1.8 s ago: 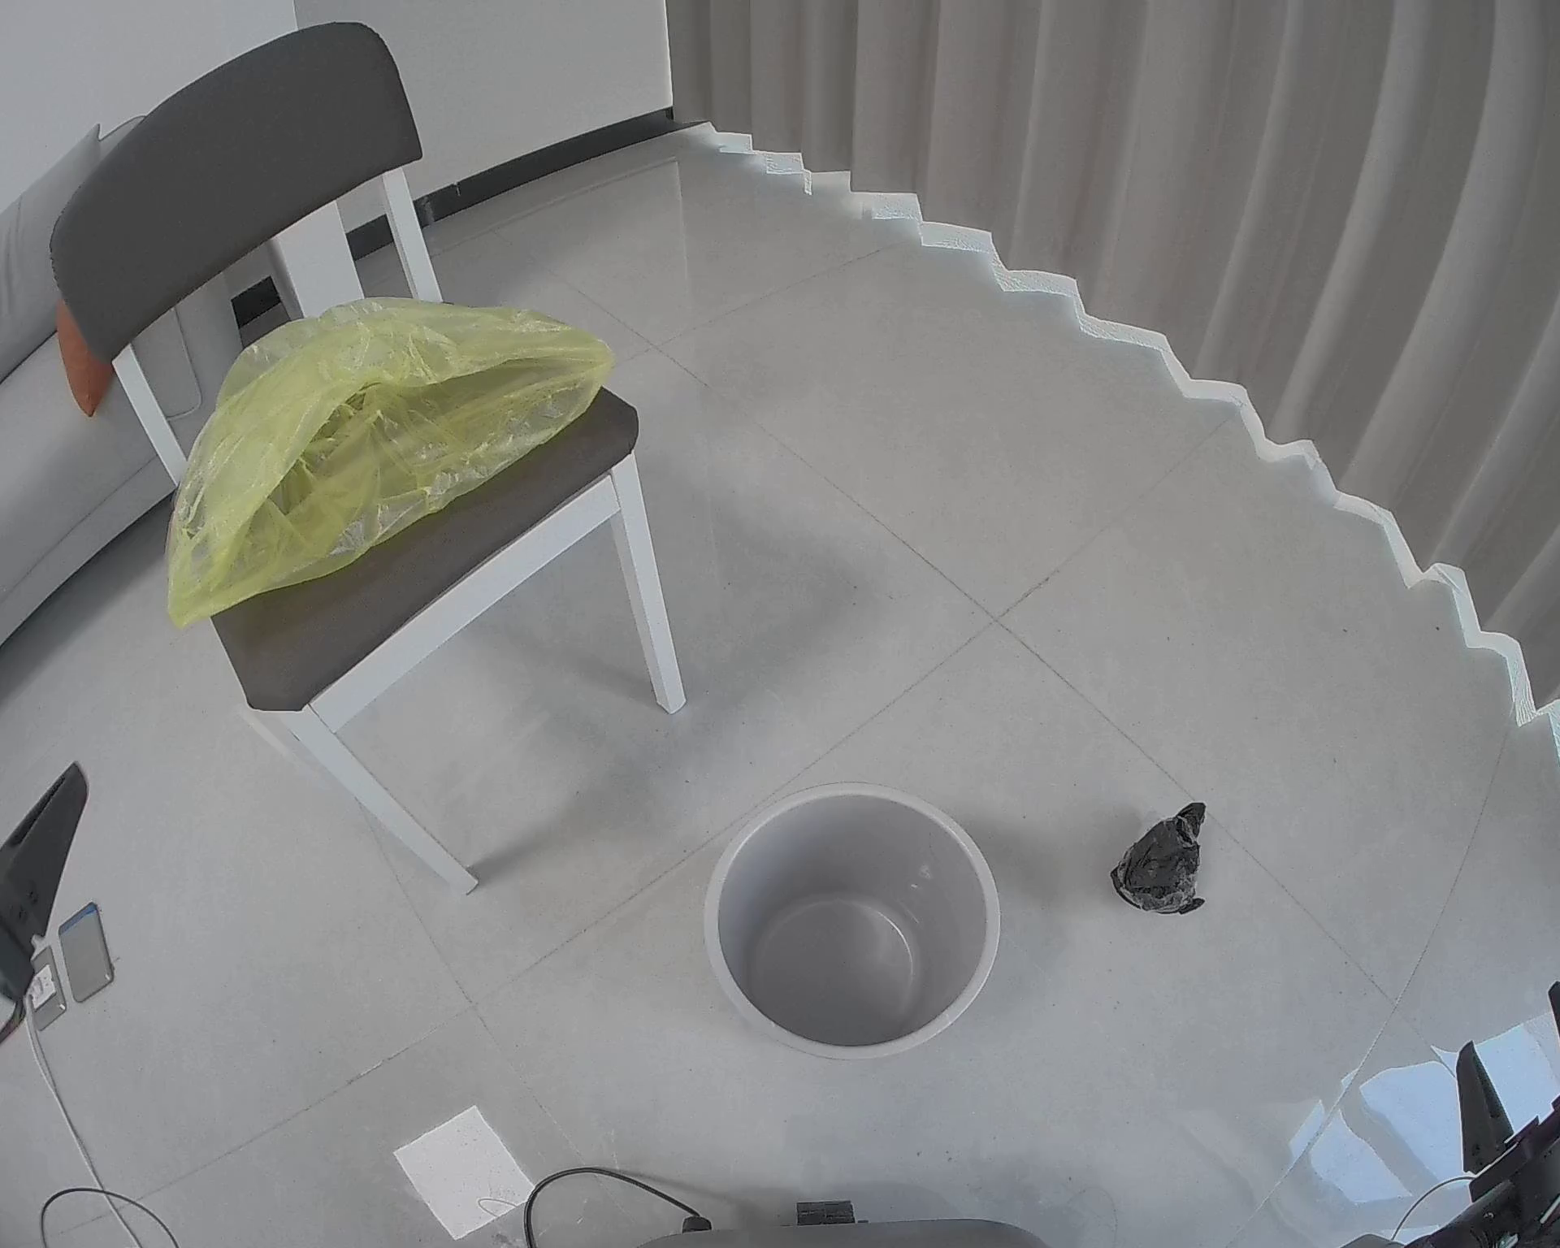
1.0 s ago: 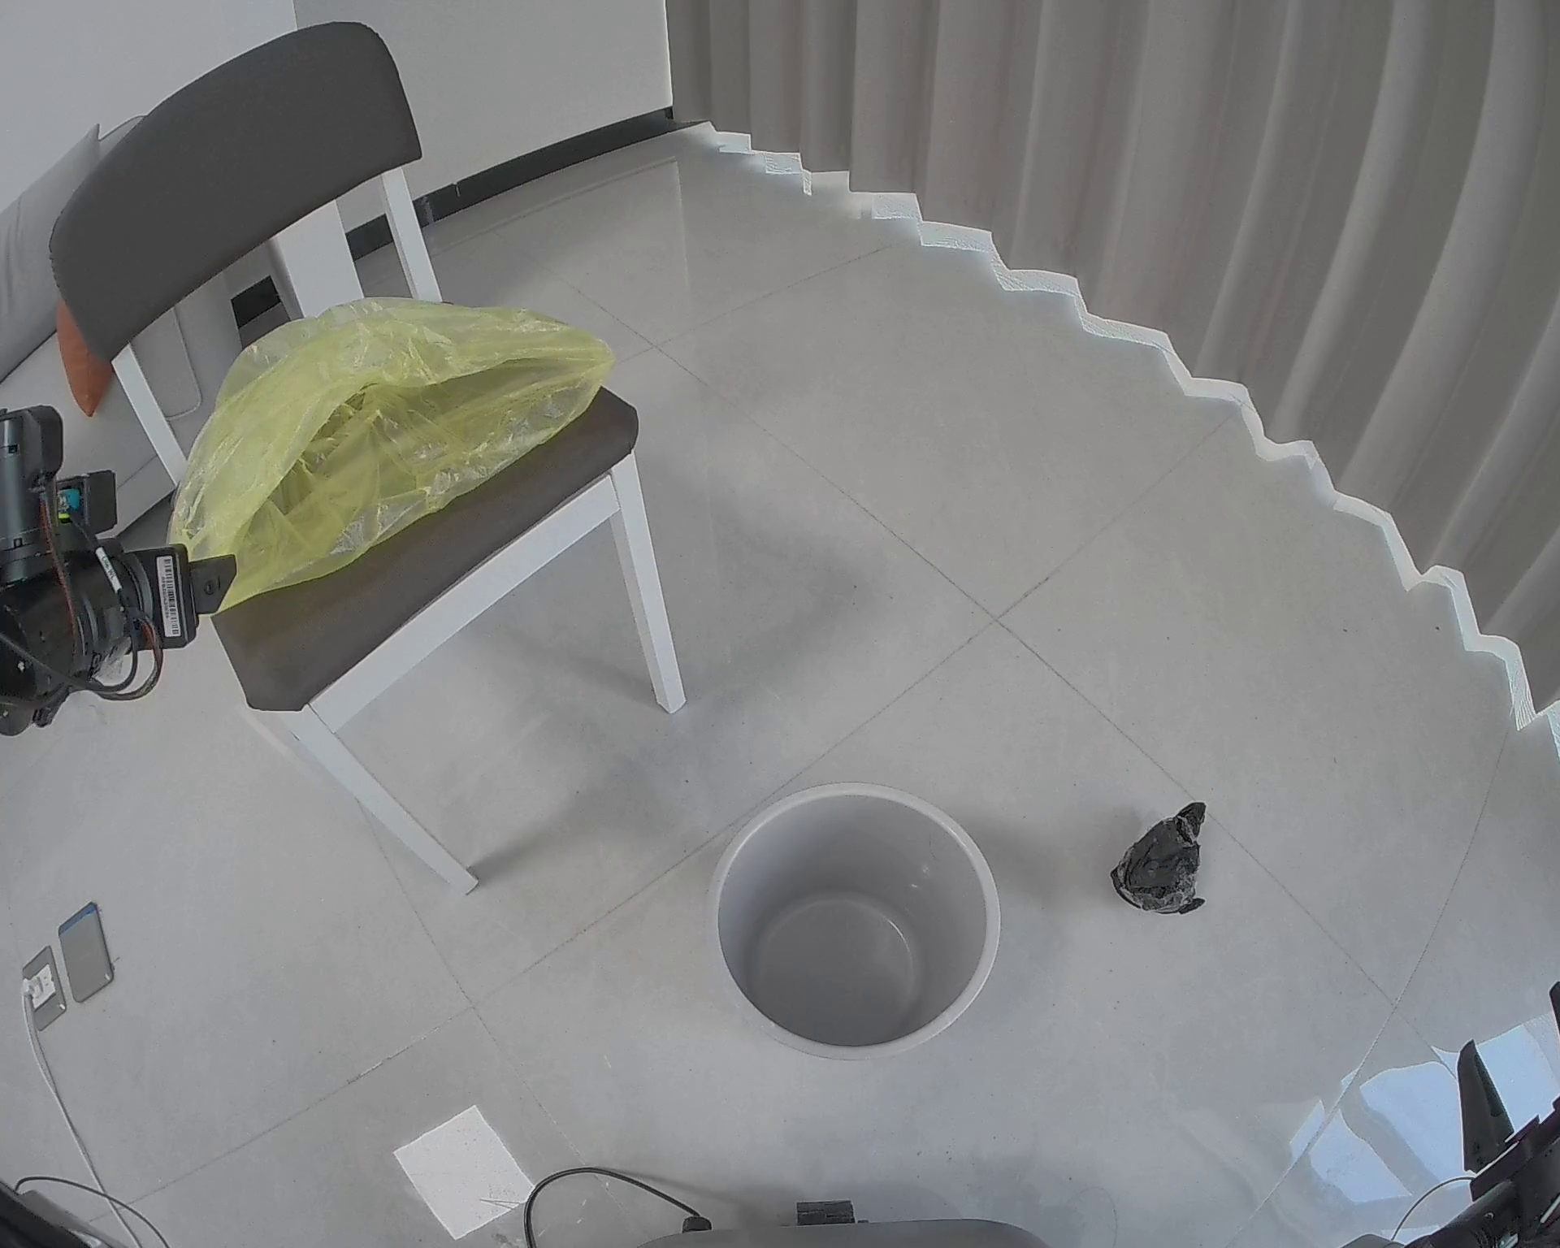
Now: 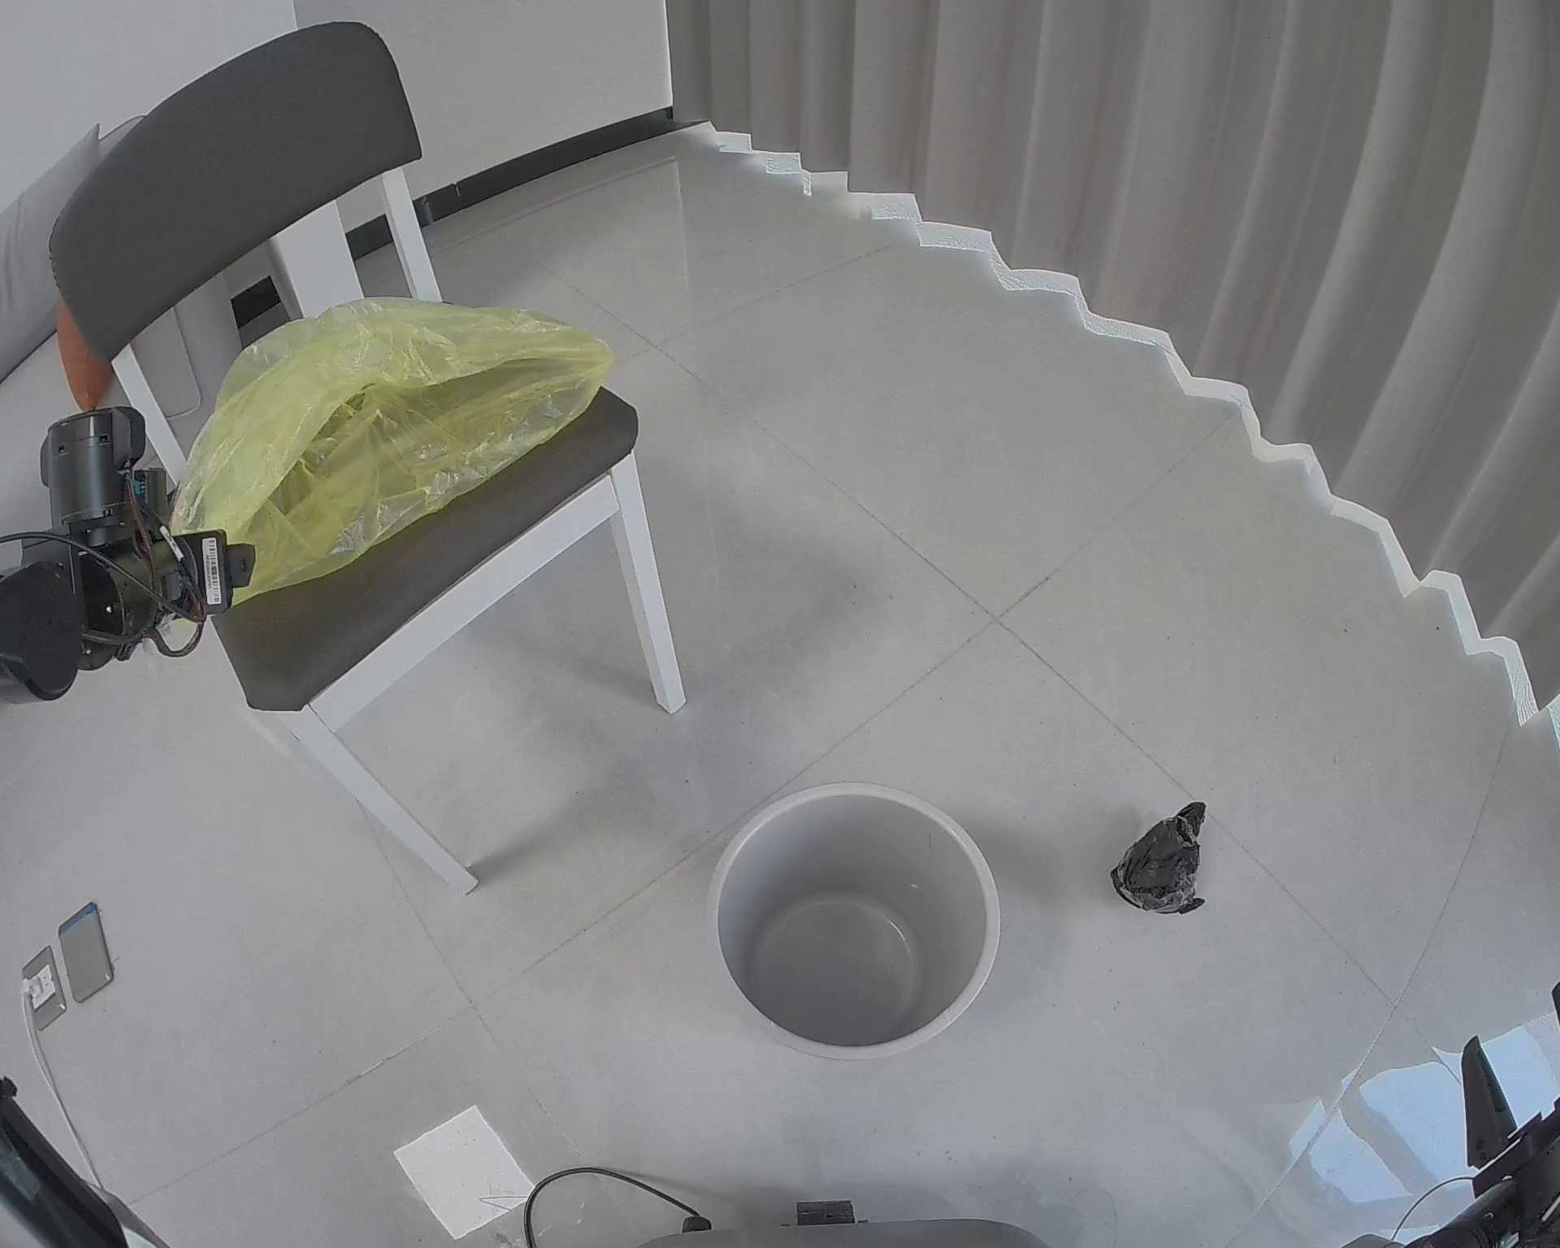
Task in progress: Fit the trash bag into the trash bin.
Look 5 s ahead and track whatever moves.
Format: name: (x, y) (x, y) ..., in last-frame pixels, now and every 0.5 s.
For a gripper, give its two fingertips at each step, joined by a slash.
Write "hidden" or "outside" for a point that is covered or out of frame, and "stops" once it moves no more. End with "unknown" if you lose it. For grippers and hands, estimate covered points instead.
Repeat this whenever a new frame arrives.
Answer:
yellow plastic trash bag: (370, 444) (373, 444) (419, 383) (448, 439) (605, 391) (761, 343) (841, 424) (895, 483) (916, 460) (895, 440) (866, 418)
robot's left gripper: (146, 576)/(248, 565) (208, 577)/(213, 576) (261, 415)/(267, 414) (360, 274)/(366, 280) (483, 97)/(489, 107) (649, 115)/(654, 130) (757, 160)/(762, 177) (807, 182)/(812, 200) (788, 146)/(793, 164) (745, 113)/(750, 130) (734, 99)/(739, 116)
robot's right gripper: (1478, 1037)/(1558, 988) (1480, 1035)/(1558, 986) outside outside (1405, 408)/(1474, 415) (1284, 388)/(1362, 404) (1197, 321)/(1276, 342) (1141, 457)/(1224, 461) (1230, 526)/(1304, 515) (1282, 612)/(1348, 579) (1231, 585)/(1304, 559)

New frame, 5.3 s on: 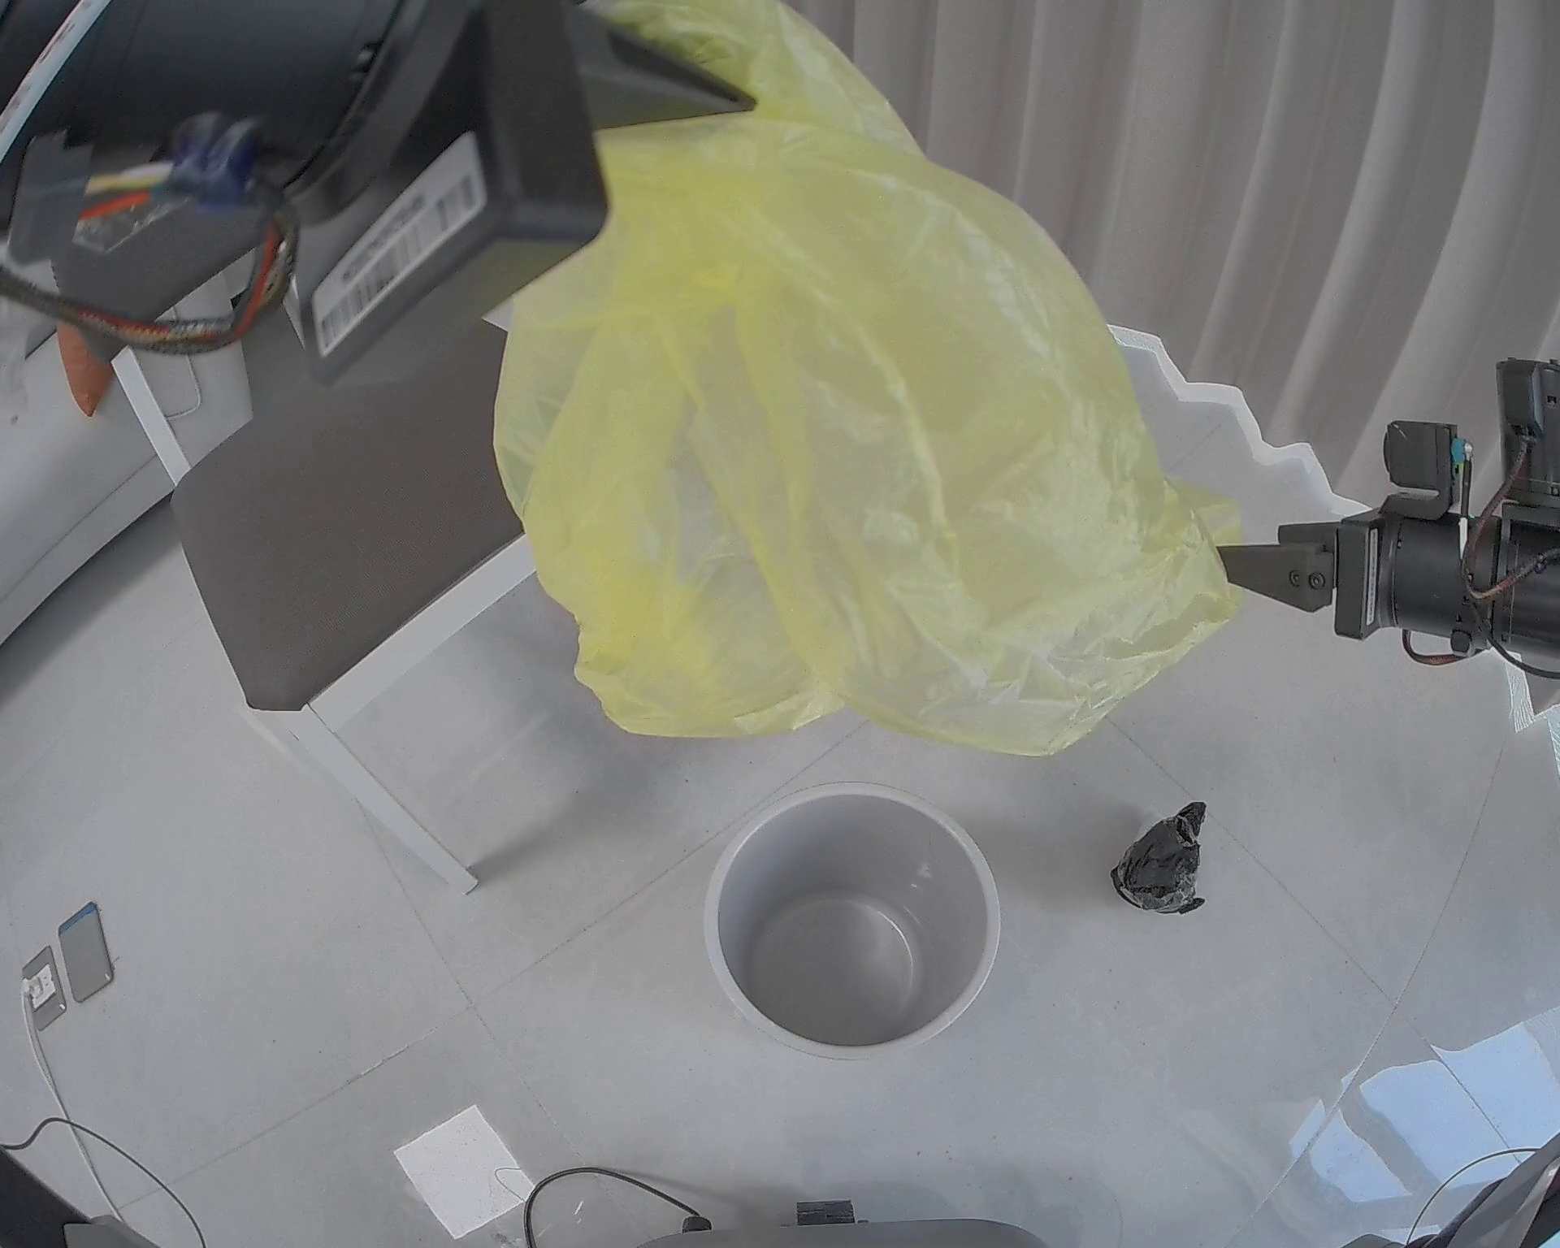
yellow plastic trash bag: (848, 405) (858, 404) (869, 403) (891, 379) (921, 341) (960, 539) (931, 782) (912, 845) (897, 883) (885, 905) (873, 927)
robot's left gripper: (733, 98)/(738, 114) (734, 98)/(739, 116) (744, 101)/(750, 118) outside/(776, 6) (729, 10)/(742, 12) (699, 452)/(709, 456) (687, 802)/(696, 806) (733, 898)/(740, 901) (733, 931)/(740, 934) (722, 967)/(728, 969) (696, 1021)/(702, 1024)
robot's right gripper: (1205, 552)/(1281, 533) (1146, 538)/(1226, 520) (1147, 573)/(1209, 554) (1200, 567)/(1205, 566) (1232, 550)/(1236, 550) (1233, 556)/(1237, 555) (1169, 670)/(1175, 668) (1096, 739)/(1101, 738) (1047, 792)/(1052, 790) (1020, 834)/(1025, 833) (1019, 867)/(1024, 866)

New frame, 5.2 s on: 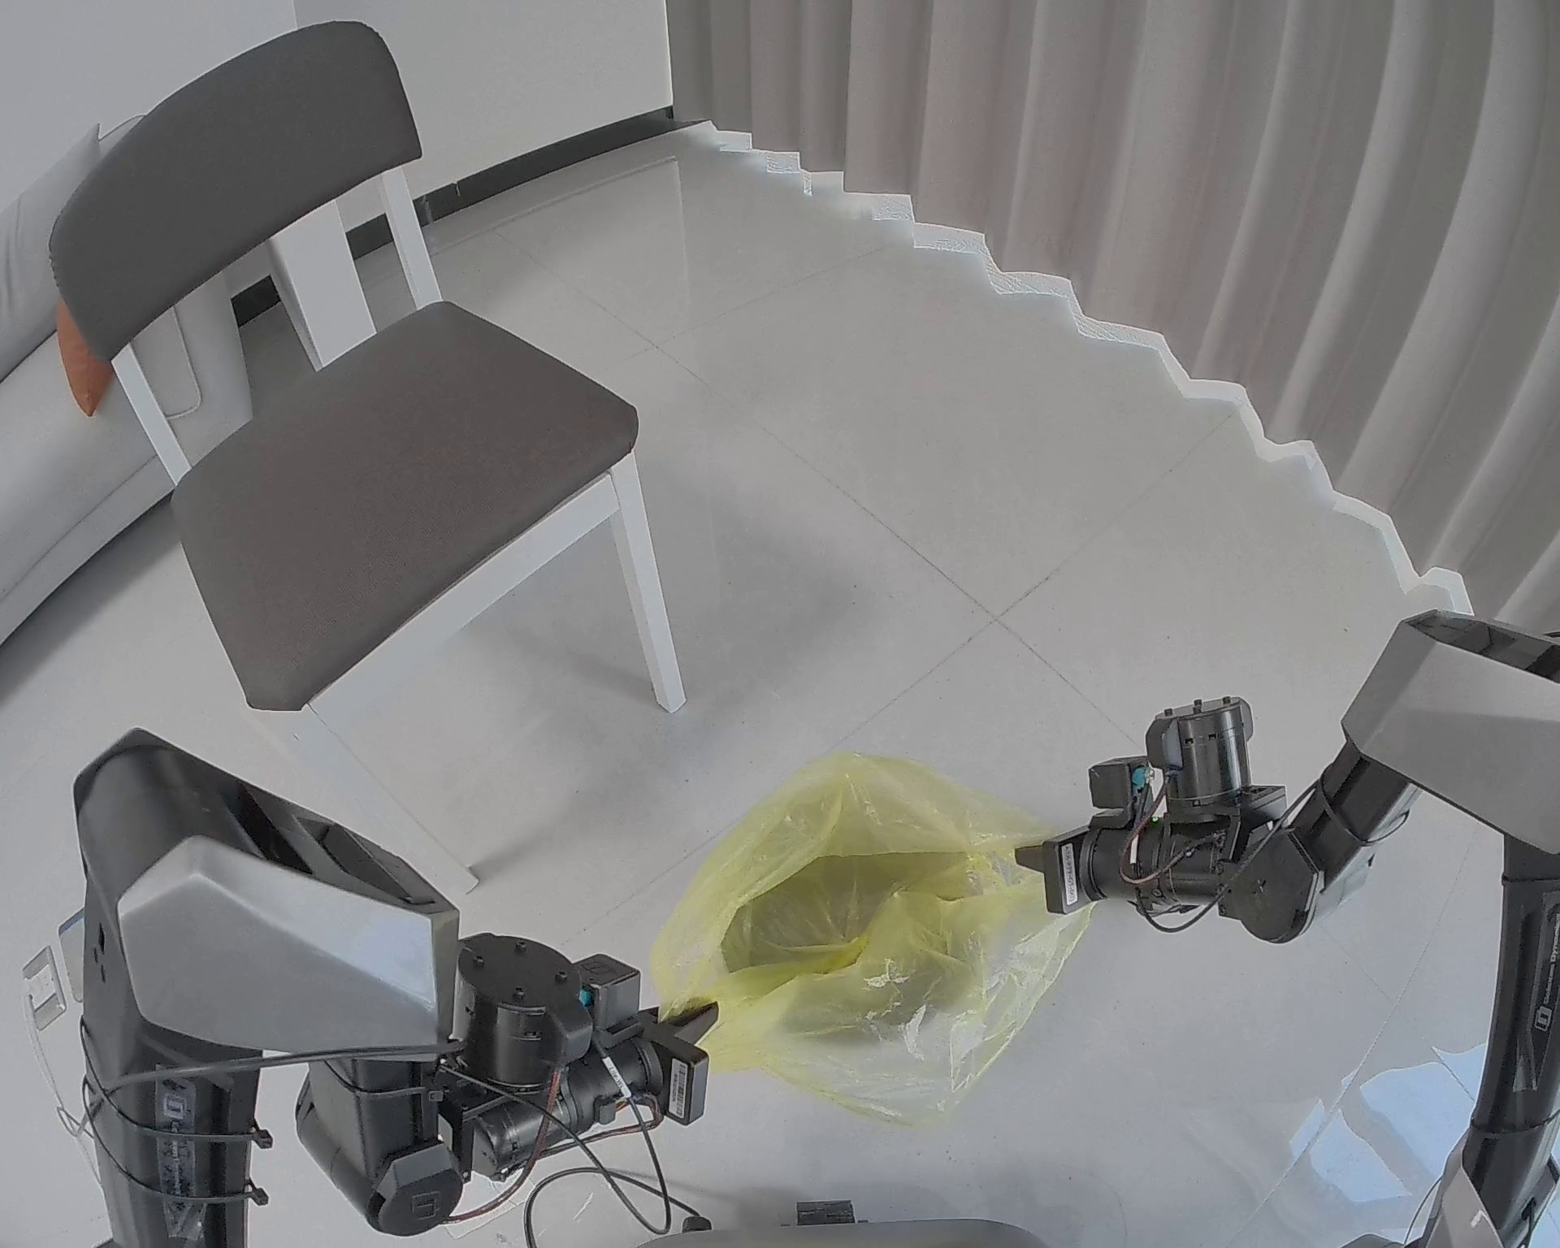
yellow plastic trash bag: (868, 936) (859, 921) (853, 912) (854, 914) (855, 916) (854, 911) stops
robot's left gripper: (709, 1012)/(714, 1015) (694, 1010)/(699, 1013) (703, 992)/(708, 995) (639, 977)/(750, 1020) (631, 951)/(750, 1001) (576, 846)/(705, 891) (521, 806)/(649, 840) (502, 814)/(629, 844) (497, 826)/(622, 852) (493, 849)/(619, 878) (522, 846)/(650, 876)
robot's right gripper: (1019, 853)/(1023, 852) (1012, 855)/(1018, 853) (999, 844)/(1082, 821) (1013, 781)/(1099, 754) (894, 778)/(984, 727) (854, 817)/(936, 733) (861, 782)/(872, 770) (834, 707)/(838, 702) (824, 700)/(829, 695) (839, 737)/(842, 733) (810, 735)/(900, 673)

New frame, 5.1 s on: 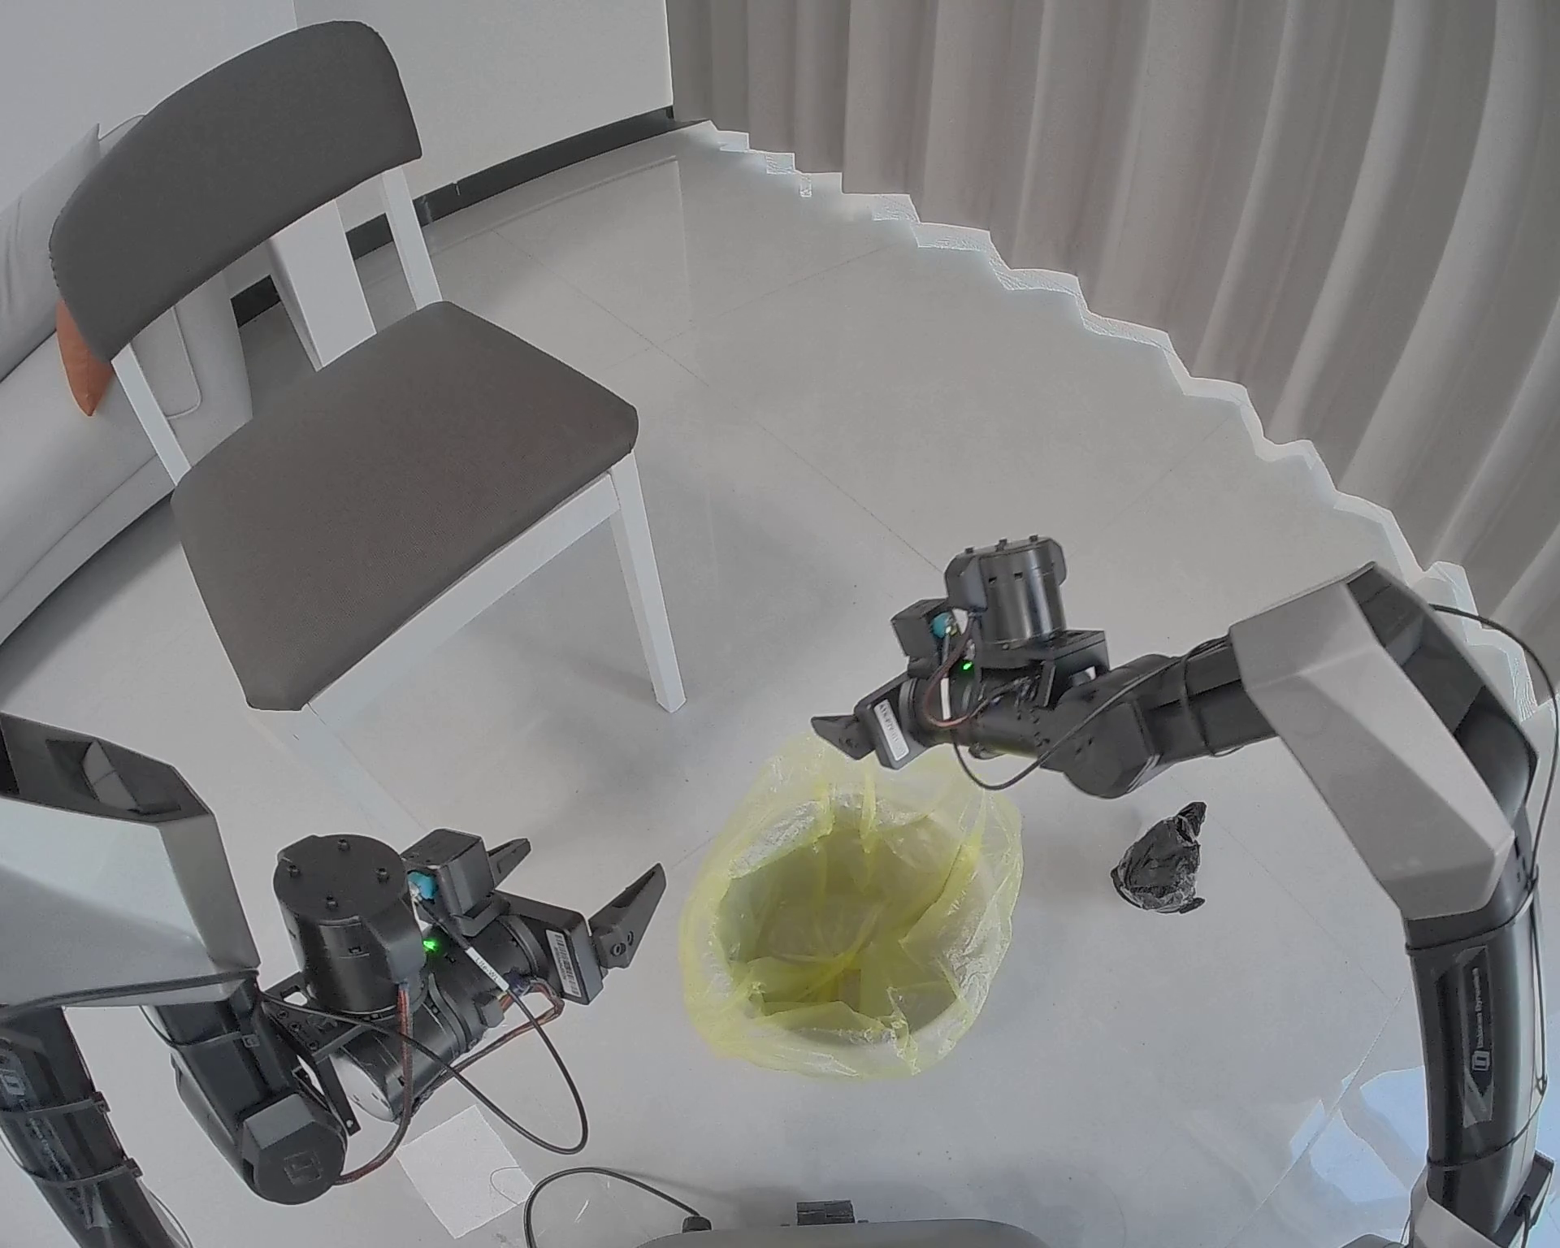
crumpled black plastic wad: (1163, 865) (1163, 865) (1163, 865) (1163, 865) (1163, 865) (1163, 865) (1163, 865) (1163, 865) (1159, 865) (1165, 834) (1139, 792)
robot's left gripper: (532, 851)/(660, 882) (565, 891)/(686, 927) (578, 920)/(696, 958) (609, 953)/(717, 988) (606, 972)/(709, 1003) (615, 947)/(719, 981) (574, 936)/(682, 970) (582, 880)/(700, 920) (580, 854)/(703, 896) stops
robot's right gripper: (820, 718)/(914, 662) (938, 743)/(1028, 698) (990, 789)/(1073, 745) (994, 815)/(1074, 773) (977, 845)/(1055, 804) (994, 864)/(1068, 825) (1106, 816)/(1180, 781) (1146, 825)/(1216, 791) (1141, 841)/(1205, 811) (1180, 827)/(1183, 825) (1194, 730)/(1198, 728)

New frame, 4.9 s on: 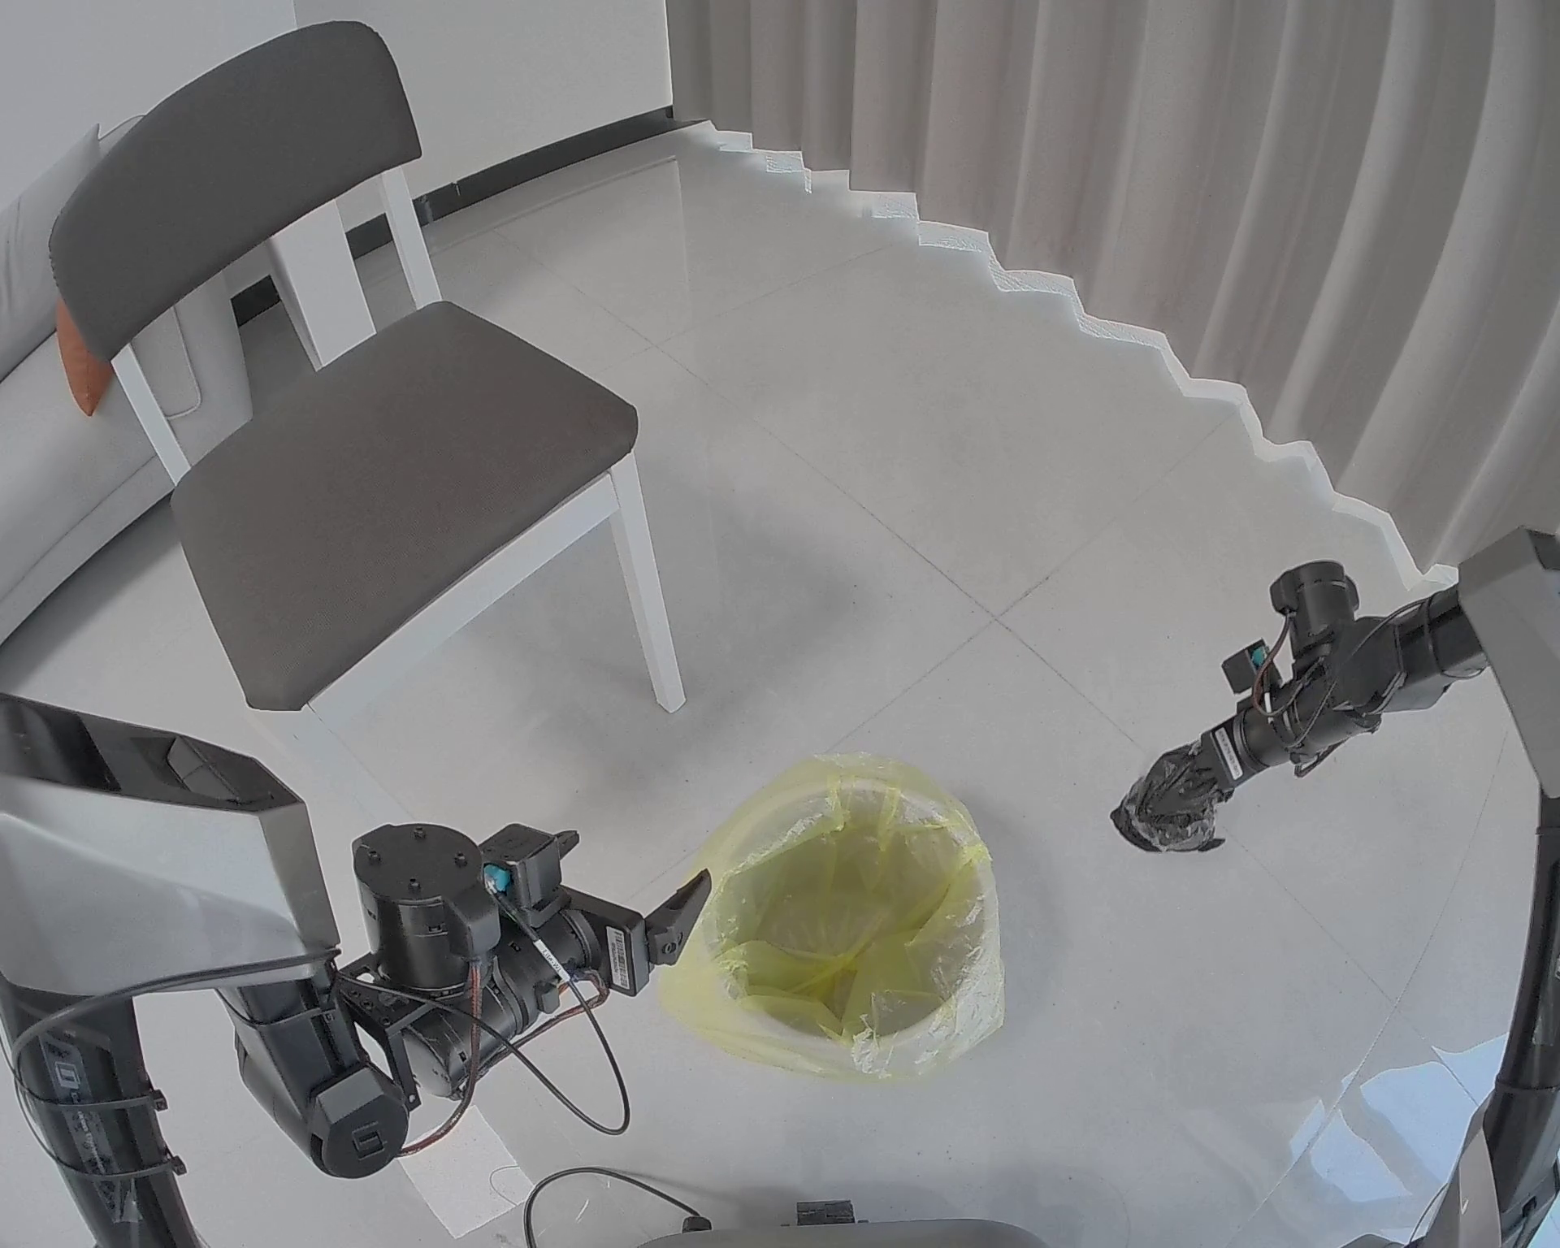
crumpled black plastic wad: (1172, 802) (1004, 753) (912, 863) (899, 915) (887, 968) (875, 953) (863, 938) (851, 938) (837, 955) stops
robot's left gripper: (581, 843)/(705, 886) (570, 875)/(693, 919) (560, 892)/(683, 934) (556, 896)/(679, 939) (553, 901)/(677, 944) (551, 905)/(674, 948) (551, 911)/(673, 952) (546, 912)/(672, 957) (542, 916)/(671, 967) (540, 913)/(669, 961) (543, 931)/(670, 974)
robot's right gripper: (1201, 760)/(1205, 758) (1071, 697)/(1076, 692) (952, 816)/(957, 809) (895, 862)/(900, 856) (908, 946)/(912, 940) (868, 841)/(873, 836) (871, 885)/(875, 880) (852, 906)/(856, 902) (816, 931)/(850, 896) (800, 958)/(872, 883) (853, 845)/(944, 779)

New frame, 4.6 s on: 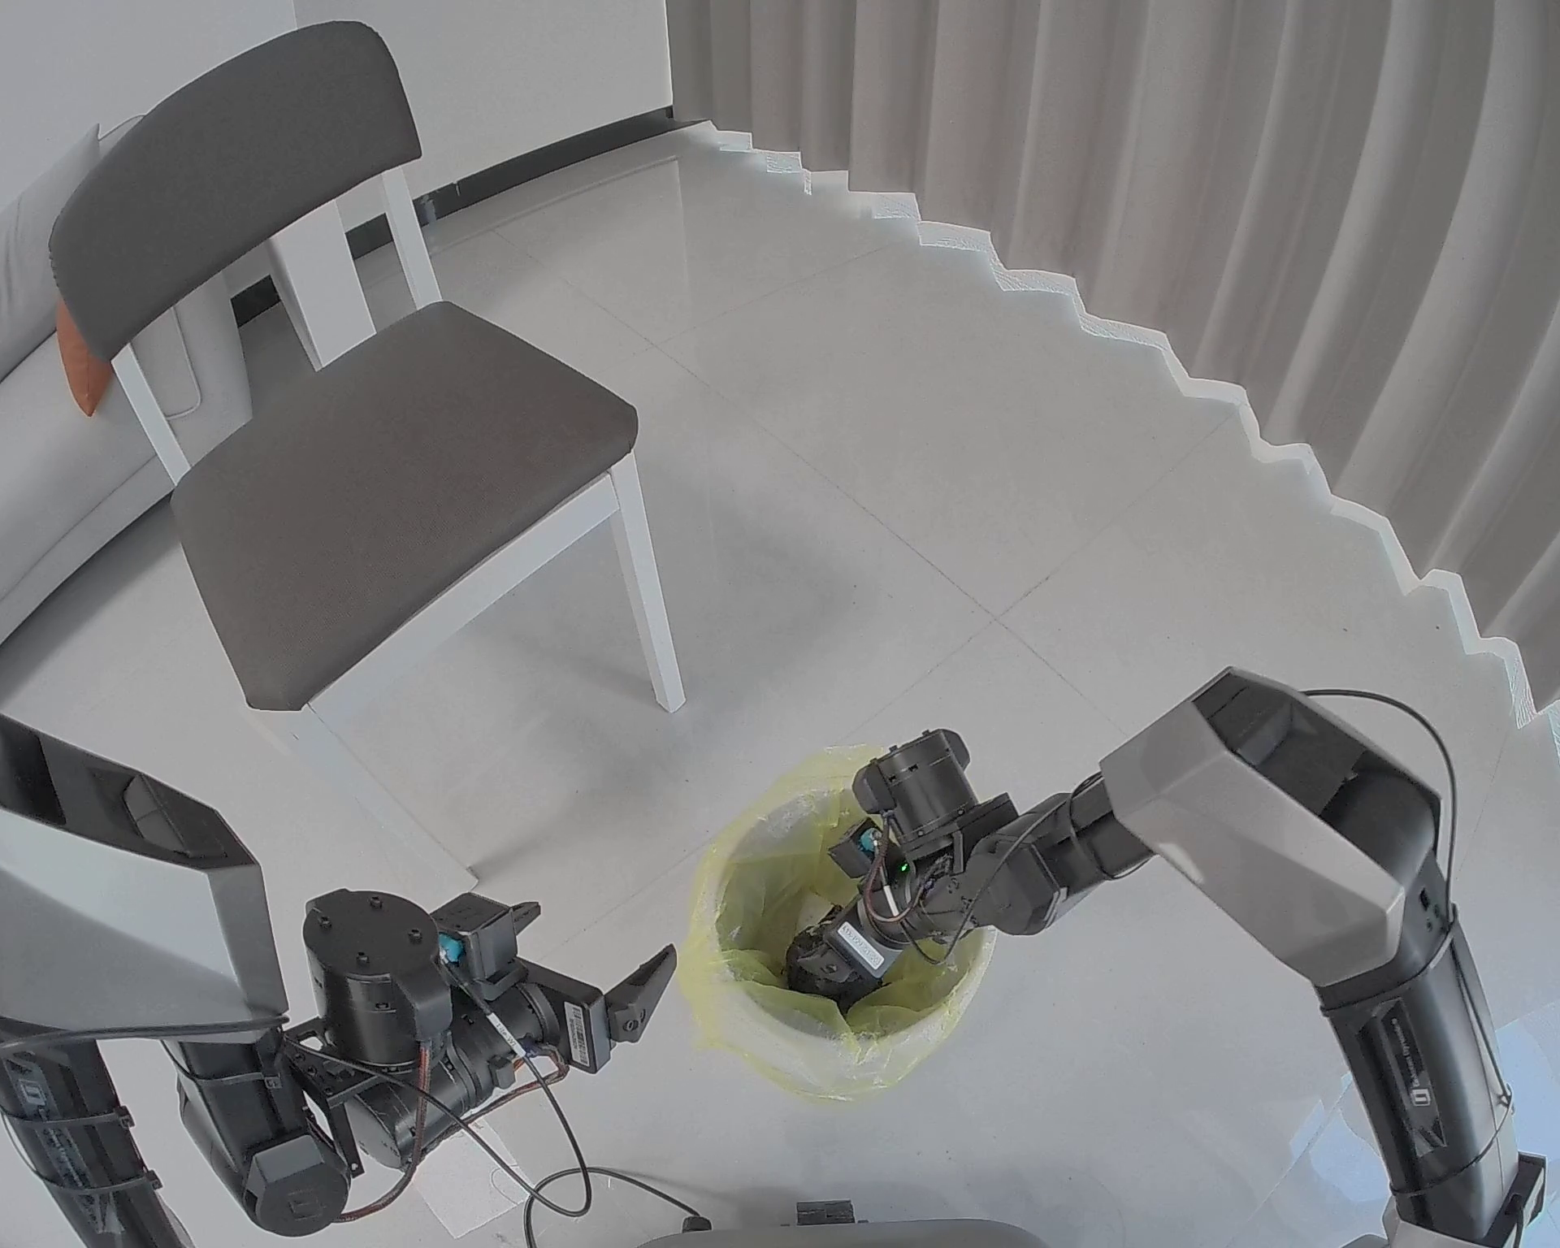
robot's left gripper: (541, 914)/(670, 960) (541, 933)/(667, 975) (526, 938)/(653, 981) (511, 940)/(639, 985) (498, 934)/(626, 975) (507, 945)/(632, 986) (548, 977)/(666, 1017) (612, 920)/(725, 954) (652, 897)/(761, 949) (636, 937)/(736, 1007) (594, 922)/(697, 991)
robot's right gripper: (806, 955)/(879, 879) (891, 806)/(983, 746) (951, 743)/(1037, 703) (929, 791)/(1009, 753) (954, 912)/(1029, 872) (973, 790)/(1052, 754) (1026, 675)/(1112, 637) (1101, 650)/(1191, 604) (1126, 664)/(1215, 610) (1128, 678)/(1217, 621) (1137, 674)/(1226, 617)

